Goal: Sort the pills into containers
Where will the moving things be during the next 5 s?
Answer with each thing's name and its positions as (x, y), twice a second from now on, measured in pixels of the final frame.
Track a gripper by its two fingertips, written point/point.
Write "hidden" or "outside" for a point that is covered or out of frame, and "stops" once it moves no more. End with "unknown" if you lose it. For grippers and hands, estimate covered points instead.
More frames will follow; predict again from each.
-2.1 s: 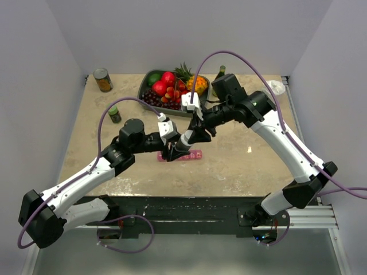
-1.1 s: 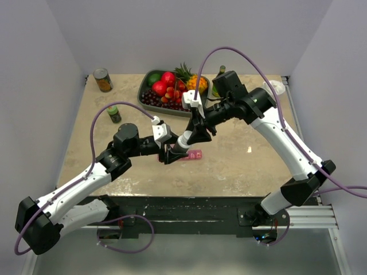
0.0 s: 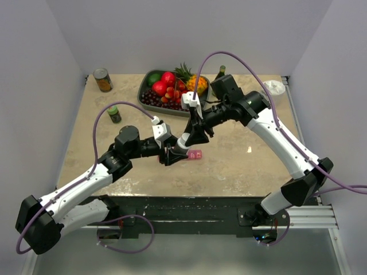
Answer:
pill bottle with white cap: (181, 145) (180, 141) (180, 140) (180, 139) (180, 140) (180, 140) (180, 138) (180, 135) (181, 133) (181, 141) (183, 149)
robot's left gripper: (185, 143)/(188, 154) (181, 135)/(186, 146) (181, 135)/(187, 146) (181, 137)/(187, 147) (182, 137)/(188, 148) (182, 137)/(188, 148) (181, 135)/(187, 145) (182, 133)/(189, 142) (184, 130)/(190, 140) (184, 135)/(188, 147) (187, 147)/(189, 159)
robot's right gripper: (185, 144)/(184, 136) (182, 136)/(182, 129) (181, 138)/(182, 129) (182, 144)/(183, 131) (184, 143)/(184, 132) (184, 139)/(184, 132) (184, 137)/(185, 129) (184, 141)/(186, 127) (187, 142)/(190, 125) (208, 139)/(206, 114) (196, 158)/(184, 137)

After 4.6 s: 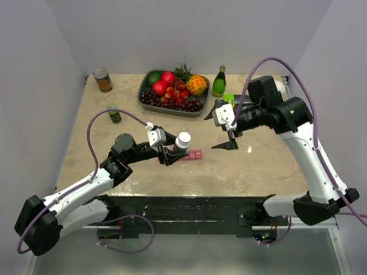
pill bottle with white cap: (181, 144) (184, 151) (185, 152) (185, 152) (185, 152) (183, 150) (180, 146) (178, 139) (175, 130) (174, 129) (178, 141)
robot's left gripper: (184, 141)/(188, 153) (188, 148)/(190, 161) (189, 150)/(190, 162) (189, 151)/(190, 163) (189, 150)/(190, 162) (188, 149)/(190, 161) (185, 146)/(188, 157) (179, 136)/(185, 146) (175, 128)/(184, 135) (174, 122)/(182, 130) (182, 138)/(185, 150)
robot's right gripper: (211, 146)/(204, 119) (195, 157)/(184, 138) (191, 154)/(185, 142) (191, 156)/(184, 142) (191, 154)/(184, 143) (189, 151)/(185, 142) (185, 147)/(182, 138) (178, 137)/(178, 129) (173, 125)/(176, 119) (178, 124)/(184, 110) (195, 148)/(187, 123)

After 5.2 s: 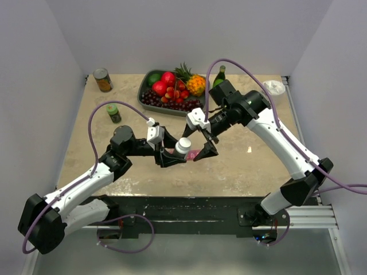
pill bottle with white cap: (181, 149) (182, 151) (178, 143) (173, 139) (171, 138) (177, 149) (177, 147) (177, 155) (177, 156) (174, 155) (172, 147)
robot's left gripper: (186, 147)/(186, 160) (187, 149)/(187, 161) (180, 141)/(185, 152) (174, 140)/(181, 149) (175, 138)/(179, 149) (182, 151)/(183, 162) (181, 146)/(183, 157) (183, 153)/(182, 165) (183, 157)/(181, 168) (179, 154)/(179, 167) (175, 145)/(178, 157)
robot's right gripper: (194, 159)/(182, 139) (188, 154)/(181, 142) (179, 142)/(178, 134) (174, 140)/(175, 133) (191, 141)/(187, 118) (188, 156)/(177, 136) (180, 152)/(174, 138) (180, 155)/(174, 146) (180, 162)/(173, 151) (173, 161)/(167, 151) (169, 150)/(166, 141)

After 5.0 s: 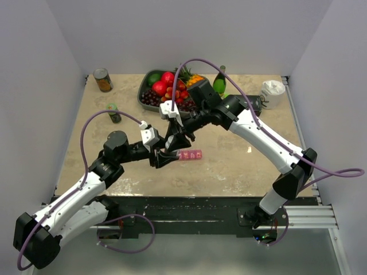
pill bottle with white cap: (171, 147) (172, 145) (174, 147) (176, 152) (174, 150) (167, 141) (168, 142) (175, 152) (176, 155) (174, 153) (171, 151)
robot's left gripper: (175, 144)/(178, 156) (175, 138)/(179, 149) (179, 146)/(180, 158) (181, 150)/(181, 163) (179, 148)/(180, 160) (169, 138)/(176, 147) (168, 136)/(175, 146) (183, 153)/(182, 166) (183, 156)/(182, 169) (174, 148)/(178, 158) (172, 145)/(178, 155)
robot's right gripper: (169, 149)/(166, 140) (174, 150)/(171, 130) (187, 149)/(177, 125) (183, 155)/(173, 139) (177, 150)/(173, 141) (167, 139)/(167, 130) (180, 130)/(181, 110) (187, 162)/(173, 140) (180, 159)/(174, 150) (173, 153)/(170, 144) (176, 160)/(176, 142)

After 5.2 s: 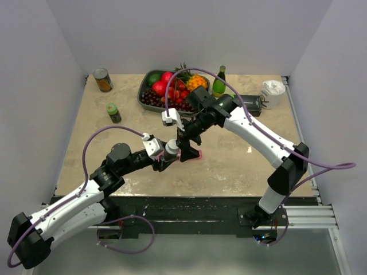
pill bottle with white cap: (170, 151) (174, 161) (180, 165) (182, 165) (179, 160) (173, 150) (174, 154) (180, 168) (183, 169) (182, 165) (175, 154)
robot's left gripper: (173, 145)/(178, 157) (178, 156)/(180, 170) (185, 163)/(185, 176) (187, 164)/(186, 176) (182, 155)/(185, 167) (173, 145)/(180, 155) (175, 148)/(181, 159) (185, 165)/(185, 178) (188, 167)/(187, 179) (187, 164)/(188, 177) (174, 148)/(181, 157)
robot's right gripper: (181, 160)/(178, 141) (202, 159)/(192, 136) (198, 167)/(183, 146) (192, 170)/(179, 154) (182, 161)/(177, 151) (173, 151)/(173, 140) (191, 155)/(186, 132) (200, 170)/(185, 149) (197, 175)/(182, 156) (188, 170)/(181, 161) (173, 152)/(174, 144)

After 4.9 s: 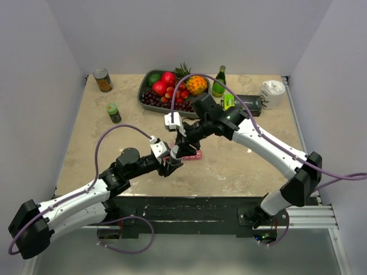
pill bottle with white cap: (175, 155) (172, 150) (182, 166) (182, 165) (175, 145) (175, 148) (177, 153) (177, 153) (193, 149) (226, 142) (259, 136)
robot's left gripper: (177, 151)/(183, 162) (175, 146)/(181, 156) (187, 163)/(188, 176) (188, 163)/(188, 177) (174, 140)/(182, 149) (177, 143)/(183, 154) (181, 148)/(186, 160) (181, 148)/(186, 160) (179, 144)/(187, 163) (162, 137)/(174, 154) (157, 148)/(165, 166)
robot's right gripper: (176, 156)/(175, 147) (182, 152)/(182, 133) (193, 176)/(179, 157) (187, 171)/(179, 160) (170, 143)/(170, 134) (185, 148)/(181, 125) (179, 160)/(174, 140) (179, 156)/(176, 145) (194, 147)/(194, 137) (242, 131)/(250, 126) (261, 132)/(269, 129)

